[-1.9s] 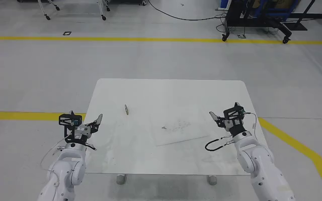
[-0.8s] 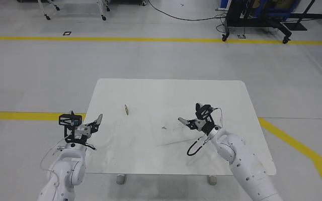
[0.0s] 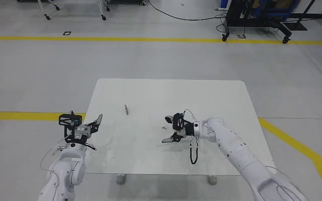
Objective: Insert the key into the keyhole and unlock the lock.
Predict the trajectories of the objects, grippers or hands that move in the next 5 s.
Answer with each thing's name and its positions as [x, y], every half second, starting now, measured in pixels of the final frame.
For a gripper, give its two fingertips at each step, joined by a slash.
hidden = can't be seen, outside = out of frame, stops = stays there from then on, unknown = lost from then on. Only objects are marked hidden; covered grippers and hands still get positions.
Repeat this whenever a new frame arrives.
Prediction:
small silver key: [164, 128] [164, 128] [164, 124] [164, 120] [165, 118] [163, 117] [163, 118] [163, 118] [163, 118] [163, 118] [163, 108]
white paper sheet: [178, 126] [178, 126] [179, 123] [180, 121] [181, 119] [180, 119] [181, 120] [180, 120] [180, 121] stops
robot's left gripper: [72, 112]/[104, 116] [72, 112]/[104, 116] [72, 112]/[104, 116] [72, 112]/[104, 116] [72, 112]/[104, 116] [72, 112]/[104, 116] [97, 99]/[126, 113] [132, 100]/[153, 119] [141, 106]/[159, 125] [132, 97]/[153, 114] [94, 91]/[125, 103]
robot's right gripper: [163, 144]/[166, 118] [162, 138]/[163, 119] [163, 128]/[163, 128] [163, 118]/[163, 118] [163, 117]/[163, 117] [161, 116]/[161, 116] [161, 117]/[162, 117] [161, 117]/[162, 117] [161, 117]/[162, 117] [161, 117]/[162, 117] [160, 112]/[161, 112]

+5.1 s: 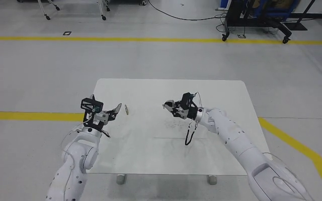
small silver key: [164, 106] [165, 104] [160, 105] [156, 102] [149, 110] [149, 111] [147, 114] [146, 113] [144, 112] [140, 110] [151, 125]
robot's left gripper: [93, 95]/[123, 105] [100, 102]/[128, 113] [127, 108]/[136, 112] [143, 116]/[139, 112] [142, 115]/[143, 115] [145, 114]/[146, 114] [147, 116]/[148, 116] [147, 115]/[147, 115] [143, 113]/[143, 113] [140, 111]/[140, 111] [151, 126]/[151, 126]
robot's right gripper: [163, 105]/[163, 105] [166, 102]/[166, 101] [162, 101]/[162, 101] [159, 98]/[159, 98] [152, 105]/[152, 105] [151, 107]/[151, 107] [147, 111]/[147, 111] [148, 111]/[148, 111] [153, 109]/[152, 108] [154, 110]/[153, 109] [168, 109]/[162, 117]

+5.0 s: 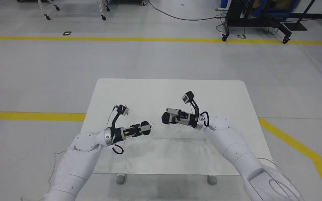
small silver key: [151, 125] [155, 134] [155, 133] [155, 133] [155, 133] [155, 133] [154, 129] [154, 127] [155, 128] [166, 118] [177, 107]
robot's left gripper: [151, 126]/[151, 126] [155, 135]/[155, 135] [155, 133]/[155, 133] [155, 134]/[155, 134] [155, 134]/[155, 134] [153, 131]/[153, 131] [152, 129]/[152, 129] [153, 126]/[153, 126] [153, 126]/[153, 126] [152, 123]/[151, 122] [149, 125]/[146, 121]
robot's right gripper: [168, 109]/[162, 117] [157, 123]/[156, 125] [158, 124]/[157, 130] [154, 129]/[154, 132] [155, 129]/[155, 130] [155, 130]/[155, 130] [155, 128]/[155, 130] [156, 124]/[156, 128] [156, 126]/[156, 127] [157, 125]/[157, 125] [182, 104]/[182, 104]

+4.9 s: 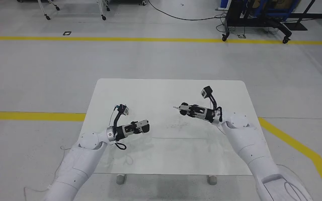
brass padlock: [127, 110] hidden hidden hidden [127, 111] [128, 112] [129, 113] [130, 114] [130, 114] [133, 111] [138, 106]
robot's left gripper: [149, 125]/[146, 121] [135, 107]/[139, 106] [111, 121]/[134, 123] [114, 111]/[137, 109] [123, 108]/[134, 107] [128, 111]/[129, 111] [131, 112]/[132, 112] [128, 112]/[136, 114] [129, 111]/[136, 113] [131, 111]/[132, 111] [139, 97]/[139, 97]

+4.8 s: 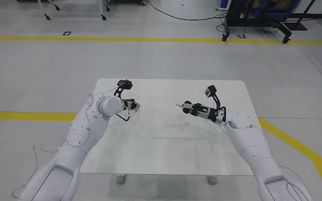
small silver key: [180, 106] [180, 106] [180, 106] [180, 103] [174, 93] [166, 96] [161, 108] [162, 105] [168, 107] [171, 111] [171, 115]
brass padlock: [136, 107] [141, 104] [145, 102] [150, 100] [158, 106] [166, 114] [158, 116] [157, 113] [158, 109] [158, 110] [161, 115]
robot's left gripper: [136, 104]/[136, 104] [140, 98]/[141, 98] [143, 100]/[143, 100] [148, 99]/[148, 99] [156, 104]/[156, 104] [164, 112]/[164, 112] [161, 110]/[161, 110] [159, 109]/[159, 109] [159, 102]/[159, 102] [161, 105]/[161, 105] [163, 110]/[163, 110]
robot's right gripper: [182, 105]/[182, 105] [182, 105]/[182, 105] [182, 105]/[182, 105] [182, 102]/[182, 102] [177, 93]/[177, 93] [169, 96]/[168, 96] [163, 107]/[163, 107] [164, 105]/[164, 105] [173, 107]/[173, 107] [172, 108]/[172, 108] [173, 115]/[173, 115]

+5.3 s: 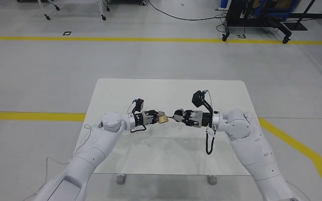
small silver key: [171, 118] [171, 117] [171, 109] [166, 114] [167, 119] [168, 119] [166, 117] stops
brass padlock: [163, 118] [166, 125] [163, 119] [163, 118] [165, 118] [166, 118] [166, 117] [164, 116] stops
robot's left gripper: [165, 113]/[165, 113] [168, 123]/[168, 123] [169, 116]/[169, 116] [170, 118]/[170, 118] [170, 117]/[170, 117] [171, 116]/[171, 116] [173, 116]/[173, 116] [172, 114]/[172, 114] [171, 114]/[171, 113] stops
robot's right gripper: [173, 116]/[173, 116] [172, 117]/[172, 116] [172, 110]/[172, 109] [168, 111]/[168, 110] [172, 118]/[172, 118] [172, 119]/[172, 119] [169, 118]/[169, 118] stops

